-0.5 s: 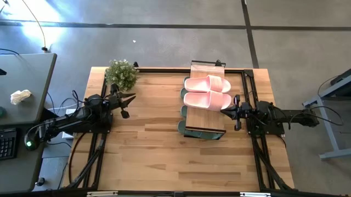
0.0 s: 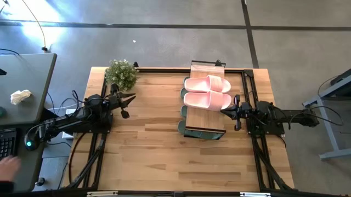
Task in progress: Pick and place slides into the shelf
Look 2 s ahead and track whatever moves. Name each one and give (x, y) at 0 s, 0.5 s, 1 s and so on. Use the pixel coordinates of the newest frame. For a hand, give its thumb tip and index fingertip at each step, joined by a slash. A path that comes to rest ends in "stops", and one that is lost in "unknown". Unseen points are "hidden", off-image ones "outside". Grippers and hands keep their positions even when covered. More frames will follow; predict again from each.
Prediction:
human hand: (2, 161)/(10, 155) (10, 152)/(18, 143) (19, 143)/(26, 132) (20, 141)/(27, 129) (20, 141)/(27, 129)

